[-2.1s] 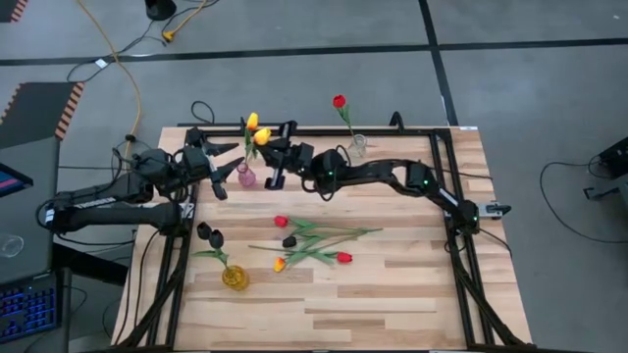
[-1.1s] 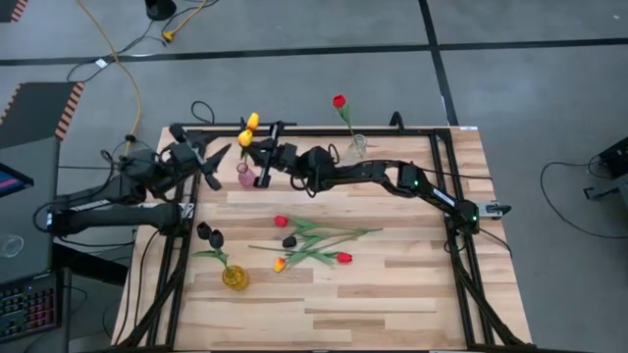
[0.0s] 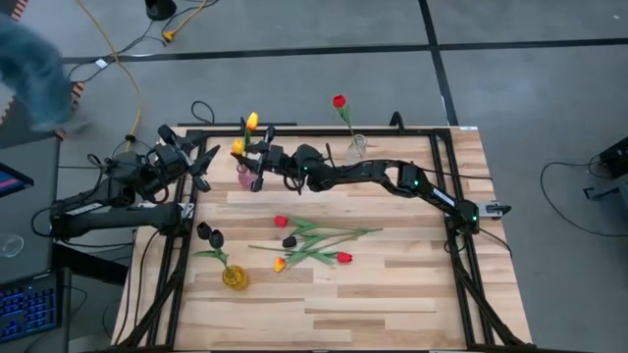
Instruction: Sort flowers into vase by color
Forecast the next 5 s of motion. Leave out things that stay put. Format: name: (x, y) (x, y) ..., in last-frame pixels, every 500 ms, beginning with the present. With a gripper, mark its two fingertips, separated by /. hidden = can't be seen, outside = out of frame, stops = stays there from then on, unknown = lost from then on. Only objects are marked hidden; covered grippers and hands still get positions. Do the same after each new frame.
red tulip: (311, 226) (311, 226) (311, 226) (311, 226) (311, 226) (311, 226) (311, 226) (312, 222) (317, 204) (334, 179) (348, 140)
robot's left gripper: (213, 135)/(220, 145) (213, 135)/(220, 145) (214, 136)/(221, 146) (214, 136)/(221, 146) (222, 146)/(227, 157) (233, 152)/(238, 163) (237, 155)/(240, 167) (236, 155)/(240, 166) (236, 155)/(240, 166) (236, 155)/(240, 166) (243, 157)/(247, 168)
robot's right gripper: (232, 152)/(234, 145) (230, 159)/(234, 147) (248, 157)/(251, 145) (269, 155)/(272, 143) (294, 193)/(297, 182) (296, 222)/(297, 211) (296, 229)/(297, 219) (297, 223)/(297, 222) (301, 202)/(301, 200) (321, 175)/(321, 174) (347, 130)/(348, 129)

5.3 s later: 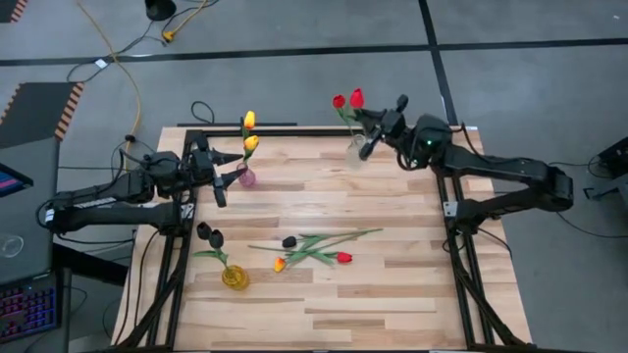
red tulip: (357, 116) (363, 102) (364, 106) (364, 112) (363, 118) (362, 121) (364, 125) (364, 128) (363, 131) (362, 133) (360, 135)
robot's right gripper: (354, 111)/(355, 109) (358, 94)/(359, 93) (359, 98)/(361, 97) (360, 106)/(361, 105) (360, 112)/(362, 111) (359, 115)/(361, 113) (361, 114)/(367, 108) (360, 118)/(373, 108) (360, 126)/(373, 117) (357, 134)/(369, 124) (360, 132)/(373, 122)

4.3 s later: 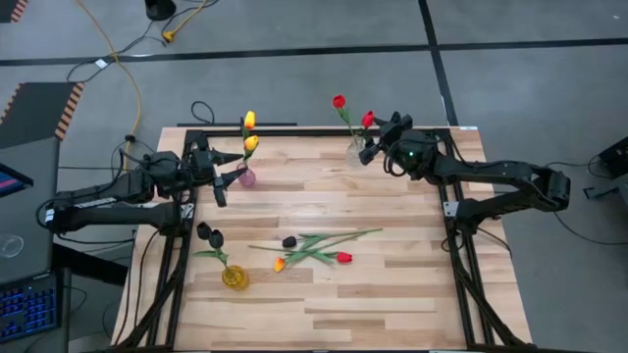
black tulip: (322, 237) (322, 237) (322, 237) (322, 237) (322, 237) (322, 237) (322, 237) (322, 237) (320, 236) (312, 227) (295, 207)
robot's right gripper: (359, 129)/(371, 119) (359, 133)/(372, 123) (363, 131)/(376, 121) (363, 158)/(374, 147) (342, 210)/(347, 195) (320, 238)/(322, 223) (319, 243)/(320, 228) (324, 239)/(325, 229) (328, 237)/(328, 232) (327, 234)/(327, 234) (304, 211)/(304, 210)

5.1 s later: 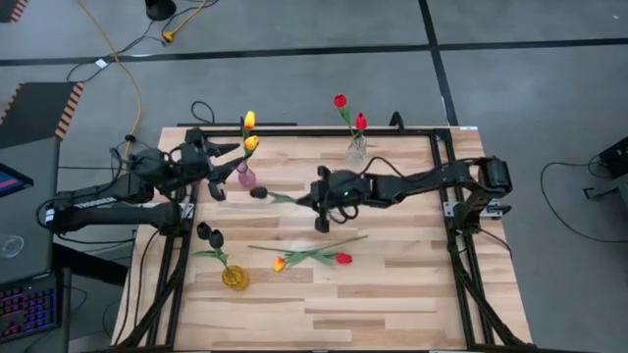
black tulip: (289, 200) (283, 162) (285, 160) (285, 160) (284, 161) (284, 162) (283, 161) (271, 159) (241, 160) (203, 172) (181, 181)
robot's left gripper: (239, 146)/(244, 157) (233, 145)/(236, 158) (264, 149)/(266, 162) (280, 150)/(283, 162) (294, 154)/(296, 166) (291, 154)/(292, 164) (292, 158)/(292, 161) (289, 158)/(289, 160) (255, 154)/(255, 157) (214, 172)/(213, 174) (197, 186)/(196, 188)
robot's right gripper: (297, 203)/(297, 202) (285, 167)/(285, 166) (286, 161)/(286, 161) (286, 163)/(286, 162) (285, 164)/(285, 163) (285, 164)/(285, 163) (285, 164)/(286, 162) (285, 171)/(288, 159) (295, 179)/(297, 164) stops

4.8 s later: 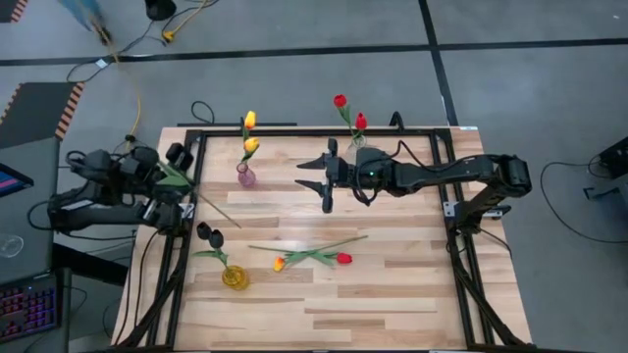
black tulip: (185, 182) (177, 178) (169, 173) (173, 172) (185, 174) (204, 179) (222, 193) (231, 209) (229, 220) (230, 230) (230, 238)
black tulip: (221, 251) (221, 251) (221, 251) (221, 251) (221, 251) (221, 251) (226, 254) (232, 258) (232, 259) (233, 262) (234, 266)
robot's left gripper: (197, 184)/(195, 187) (197, 185)/(195, 187) (187, 180)/(186, 182) (191, 183)/(190, 184) (202, 187)/(202, 187) (215, 187)/(215, 187) (232, 207)/(232, 207) (239, 223)/(239, 224) (236, 229)/(235, 229) (239, 238)/(239, 239) (236, 240)/(236, 241)

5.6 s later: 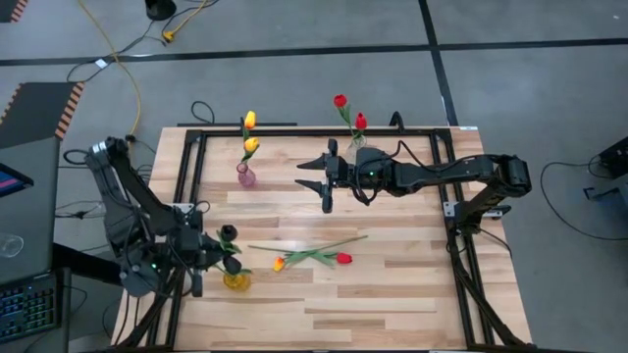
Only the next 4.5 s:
black tulip: (230, 247) (233, 253) (233, 260) (233, 267) (234, 274) stops
black tulip: (234, 271) (235, 275) (232, 282) (227, 282) stops
black tulip: (212, 255) (212, 258) (207, 264) stops
yellow glass vase: (237, 279) (237, 281) (232, 289) stops
robot's left gripper: (237, 249)/(237, 250) (239, 254)/(239, 255) (239, 261)/(239, 262) (238, 260)/(238, 267) (230, 262)/(228, 272) (221, 245)/(218, 255) (214, 207)/(213, 216) (211, 182)/(211, 191) (226, 190)/(227, 199) (248, 192)/(249, 201)
robot's right gripper: (295, 180)/(297, 167) (295, 180)/(297, 167) (295, 180)/(297, 167) (295, 180)/(297, 167) (295, 180)/(297, 167) (295, 180)/(297, 167) (296, 186)/(297, 173) (311, 215)/(311, 202) (321, 229)/(321, 217) (324, 239)/(323, 227)

